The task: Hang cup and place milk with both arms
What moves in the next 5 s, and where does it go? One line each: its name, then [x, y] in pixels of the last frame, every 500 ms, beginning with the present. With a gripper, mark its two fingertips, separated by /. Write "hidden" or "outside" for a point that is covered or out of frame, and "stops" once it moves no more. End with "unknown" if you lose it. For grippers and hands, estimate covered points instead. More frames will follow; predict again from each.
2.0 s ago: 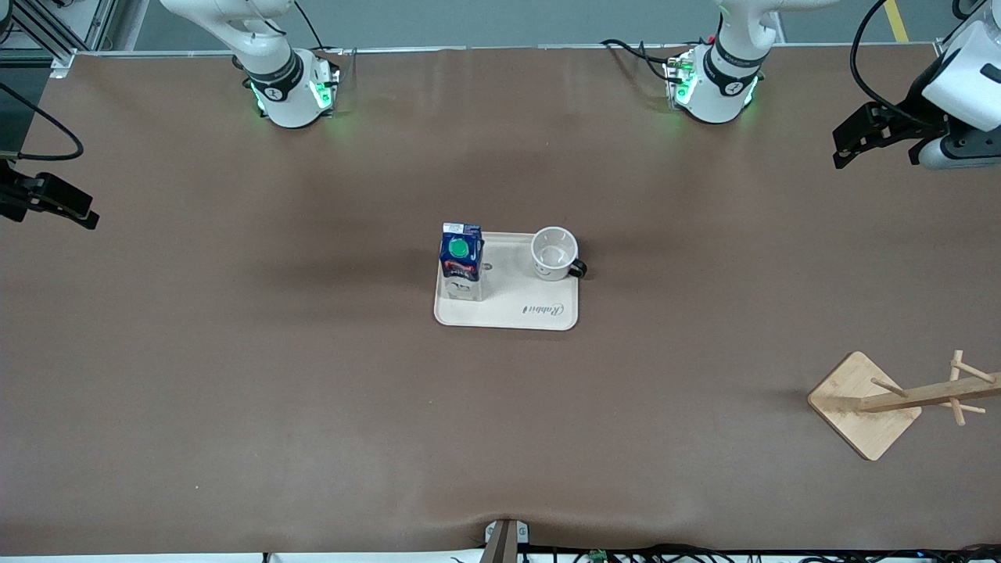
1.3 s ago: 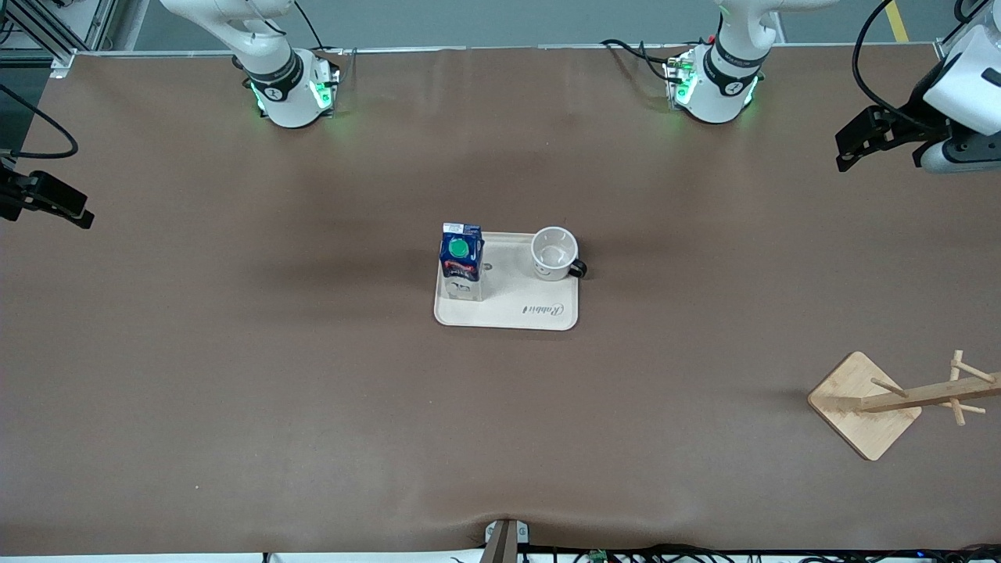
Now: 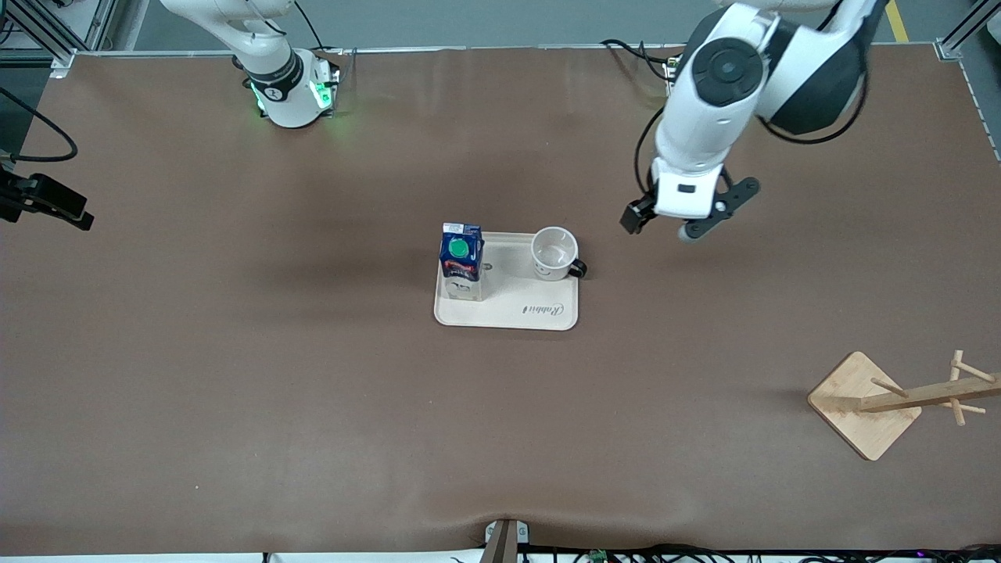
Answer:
white smiley mug: [555, 253] [555, 253] [555, 253] [555, 253] [555, 253] [557, 259] [561, 268] [586, 277] [663, 287] [739, 291] [814, 289]
robot's left gripper: [635, 228]/[673, 198] [585, 235]/[609, 204] [562, 242]/[578, 215] [555, 251]/[566, 225] [553, 245]/[560, 227] [553, 239]/[555, 234] [549, 247]/[550, 245] [591, 256]/[593, 254] [674, 271]/[677, 269] [756, 274]/[759, 272] [842, 276]/[847, 275]
robot's right gripper: [21, 217]/[88, 224] [23, 218]/[89, 225] [23, 218]/[90, 225] [33, 221]/[99, 228] [59, 229]/[124, 233] [119, 248]/[180, 248] [179, 239]/[230, 244] [304, 236]/[355, 243] [403, 234]/[450, 242] [432, 236]/[477, 244] [440, 243]/[480, 249]

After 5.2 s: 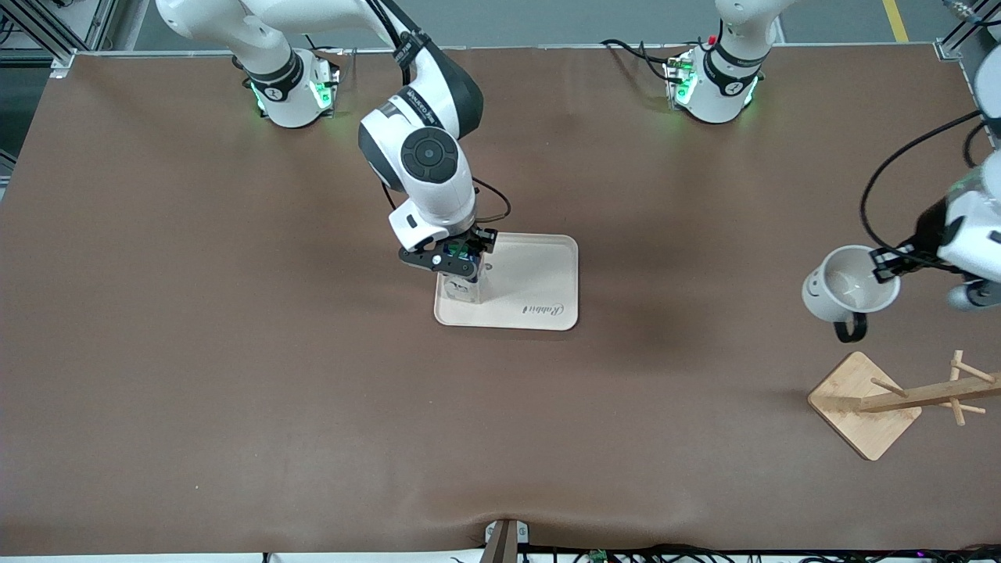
white smiley mug: [849, 288] [896, 297] [924, 321] [936, 330] [945, 333] [950, 330] [940, 384] [938, 364] [936, 372] [934, 385] [935, 381]
blue and white milk carton: [461, 261] [414, 269] [299, 278] [241, 281] [208, 283] [210, 280] [214, 273] stops
robot's left gripper: [880, 277]/[884, 276] [932, 284]/[936, 283] [955, 316]/[959, 315] [961, 330]/[965, 330] [980, 326]/[984, 326] [984, 325]/[988, 325] [976, 326]/[991, 326] [951, 314]/[999, 315] [931, 276]/[981, 274] [918, 251]/[979, 251] [899, 232]/[965, 230]
robot's right gripper: [446, 243]/[478, 251] [408, 246]/[439, 259] [267, 263]/[300, 271] [155, 270]/[185, 275] [170, 272]/[198, 277] [174, 270]/[202, 275] stops

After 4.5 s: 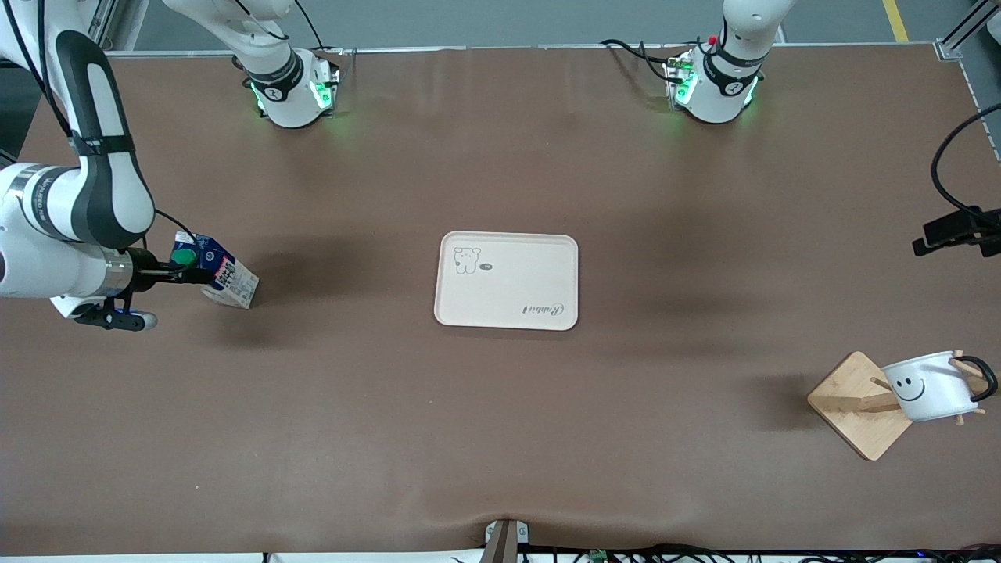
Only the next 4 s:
robot's left gripper: [916, 249]/[978, 249] [898, 231]/[965, 230] [874, 227]/[942, 229] [835, 206]/[905, 209] [825, 192]/[894, 193] [821, 180]/[887, 183] [819, 176]/[885, 179] [826, 174]/[892, 176] [833, 169]/[901, 172]
robot's right gripper: [166, 269]/[208, 275] [166, 269]/[208, 274] [104, 296]/[153, 301] [20, 325]/[81, 328] [22, 269]/[88, 269] [45, 195]/[107, 195] [40, 179]/[107, 178] [27, 177]/[96, 177] [25, 178]/[94, 178]

